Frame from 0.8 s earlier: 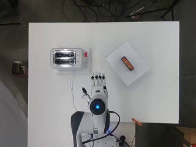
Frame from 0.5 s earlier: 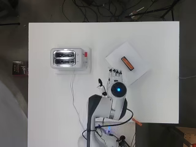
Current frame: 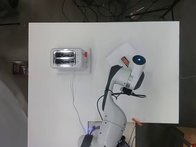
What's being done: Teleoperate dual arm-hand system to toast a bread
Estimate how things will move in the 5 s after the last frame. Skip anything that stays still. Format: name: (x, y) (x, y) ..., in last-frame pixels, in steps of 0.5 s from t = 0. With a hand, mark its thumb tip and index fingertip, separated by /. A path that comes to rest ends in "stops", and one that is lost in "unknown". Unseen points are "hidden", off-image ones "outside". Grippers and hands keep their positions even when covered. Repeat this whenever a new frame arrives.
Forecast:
slice of bread: (128, 63) (127, 65) (116, 58) (102, 49) hidden hidden hidden hidden hidden (59, 53) hidden
five-fingered robot hand: (124, 70)/(132, 62) (126, 69)/(131, 64) (116, 62)/(119, 57) (103, 54)/(105, 47) (69, 54)/(70, 47) (64, 54)/(63, 47) (64, 54)/(64, 48) (65, 55)/(64, 49) (62, 55)/(61, 49) (59, 56)/(58, 49) (63, 57)/(64, 48)

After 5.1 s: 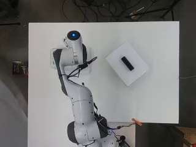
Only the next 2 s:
five-fingered robot hand: (63, 58)/(66, 48) (89, 54)/(94, 45) (87, 55)/(93, 47) (88, 56)/(93, 49) (84, 49)/(92, 38)

